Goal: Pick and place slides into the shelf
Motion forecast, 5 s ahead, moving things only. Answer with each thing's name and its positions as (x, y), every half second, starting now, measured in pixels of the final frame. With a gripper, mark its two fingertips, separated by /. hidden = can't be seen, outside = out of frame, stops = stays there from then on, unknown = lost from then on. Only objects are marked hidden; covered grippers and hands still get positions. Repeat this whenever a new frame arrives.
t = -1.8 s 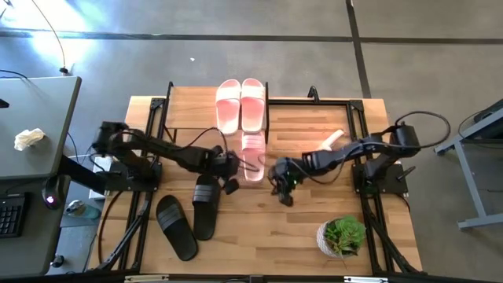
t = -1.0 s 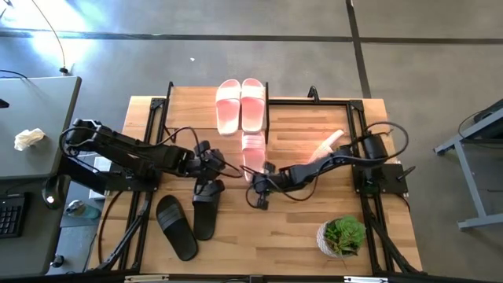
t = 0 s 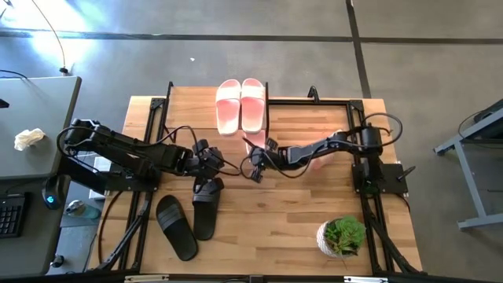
pink slide: (325, 151) (325, 151) (325, 151) (325, 151) (325, 151) (324, 151) (323, 152) (324, 157) (321, 153) (314, 136) (295, 138)
robot's left gripper: (224, 166)/(224, 166) (224, 165)/(224, 165) (224, 164)/(224, 165) (228, 165)/(228, 165) (230, 167)/(230, 167) (230, 167)/(230, 167) (230, 167)/(230, 167) (230, 167)/(230, 167) (234, 167)/(235, 167) (251, 164)/(251, 164) (254, 143)/(254, 144)
robot's right gripper: (252, 159)/(252, 159) (251, 155)/(251, 155) (246, 168)/(246, 168) (298, 161)/(298, 161) (334, 166)/(336, 164) (329, 161)/(337, 158) (326, 157)/(333, 154) (317, 159)/(322, 156) (314, 152)/(314, 152) (312, 137)/(312, 136) (291, 143)/(291, 143)

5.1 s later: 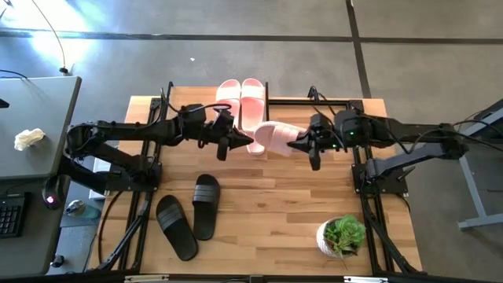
pink slide: (291, 139) (289, 141) (285, 142) (283, 143) (283, 143) (283, 146) (284, 153) (279, 132) (275, 123) (274, 125) (274, 128)
robot's left gripper: (254, 143)/(254, 143) (254, 143)/(253, 147) (254, 134)/(255, 141) (254, 134)/(255, 140) (255, 136)/(255, 137) (255, 138)/(255, 139) (254, 144)/(254, 144) (250, 121)/(250, 120) (242, 111)/(242, 111) (241, 113)/(242, 112) (241, 116)/(241, 115)
robot's right gripper: (288, 144)/(288, 144) (285, 146)/(285, 146) (284, 146)/(284, 146) (278, 148)/(278, 148) (277, 147)/(277, 147) (282, 159)/(282, 156) (312, 170)/(308, 160) (341, 147)/(340, 134) (325, 131)/(325, 122) (318, 152)/(316, 145) (318, 152)/(316, 145)

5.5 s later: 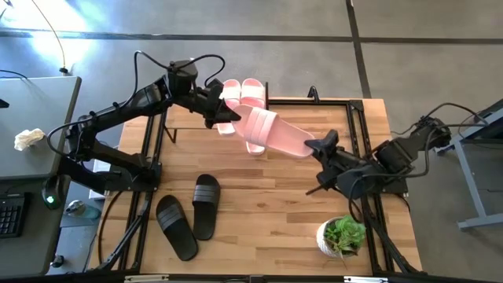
pink slide: (273, 132) (273, 132) (274, 132) (280, 129) (274, 170) (257, 177) (241, 157) (231, 147) (228, 144) (227, 148) (226, 153)
robot's left gripper: (241, 120)/(241, 120) (240, 121)/(240, 121) (241, 122)/(241, 122) (236, 117)/(240, 120) (224, 120)/(224, 127) (220, 136)/(218, 146) (217, 151)/(214, 165) (215, 155)/(213, 170) (202, 164)/(205, 177) (188, 167)/(198, 177) (197, 170)/(208, 177)
robot's right gripper: (308, 149)/(305, 142) (306, 144)/(306, 143) (307, 144)/(307, 143) (311, 144)/(311, 142) (302, 181)/(302, 179) (275, 189)/(274, 188) (256, 176)/(256, 175) (244, 162)/(244, 161) (242, 167)/(242, 164) (240, 177)/(240, 170) (240, 182)/(240, 175)

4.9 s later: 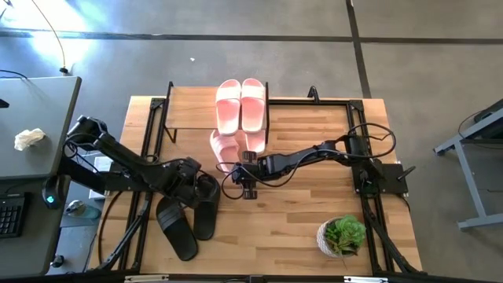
robot's left gripper: (198, 170)/(208, 177) (205, 172)/(216, 175) (215, 168)/(222, 168) (217, 166)/(220, 166) (208, 171)/(209, 171) (207, 169)/(207, 169) (219, 167)/(219, 167) (221, 163)/(221, 163) (218, 163)/(218, 163) (221, 158)/(221, 158) (222, 157)/(222, 157)
robot's right gripper: (240, 181)/(240, 175) (239, 182)/(240, 175) (240, 184)/(240, 178) (240, 186)/(240, 180) (248, 183)/(249, 178) (248, 176)/(249, 176) (247, 177)/(247, 177) (246, 183)/(246, 183) (252, 172)/(252, 172) (245, 171)/(245, 171) (245, 172)/(245, 172)

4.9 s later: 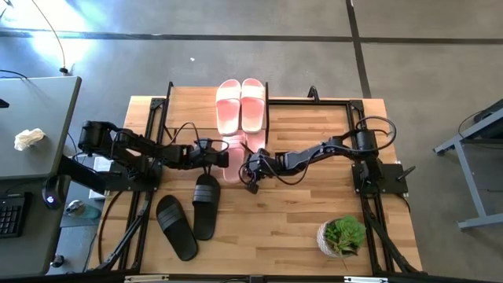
pink slide: (233, 156) (233, 155) (233, 155) (233, 155) (233, 149) (232, 138) (232, 133) stops
robot's left gripper: (223, 156)/(223, 156) (222, 159)/(222, 159) (217, 167)/(217, 167) (215, 179)/(215, 179) (211, 183)/(211, 183) (209, 183)/(209, 183) (209, 183)/(209, 183) (209, 183)/(209, 183) (209, 197)/(209, 197) (196, 203)/(196, 203) (198, 204)/(199, 207)
robot's right gripper: (244, 172)/(244, 172) (252, 169)/(252, 169) (244, 208)/(244, 208) (234, 190)/(234, 190) (233, 179)/(233, 179) (233, 165)/(233, 165) (234, 157)/(234, 157) (233, 159)/(233, 159) (229, 172)/(229, 172) (227, 176)/(227, 176) (228, 178)/(228, 178)

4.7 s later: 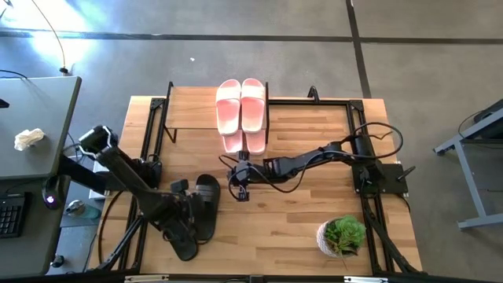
black slide: (206, 207) (206, 207) (206, 207) (204, 204) (205, 188) (207, 173) (209, 164) (210, 157) (211, 151) (212, 145) (212, 143)
robot's left gripper: (198, 204)/(198, 204) (199, 199)/(200, 208) (200, 196)/(203, 208) (200, 193)/(201, 196) (195, 178)/(196, 179) (202, 163)/(202, 163) (200, 154)/(200, 154) (207, 144)/(207, 144) (210, 140)/(210, 140) (204, 137)/(205, 141) (202, 135)/(204, 145)
robot's right gripper: (227, 176)/(227, 176) (228, 179)/(228, 178) (229, 179)/(229, 179) (229, 179)/(229, 179) (233, 178)/(233, 178) (249, 181)/(249, 181) (256, 187)/(256, 187) (259, 185)/(259, 185) (260, 182)/(260, 182) stops

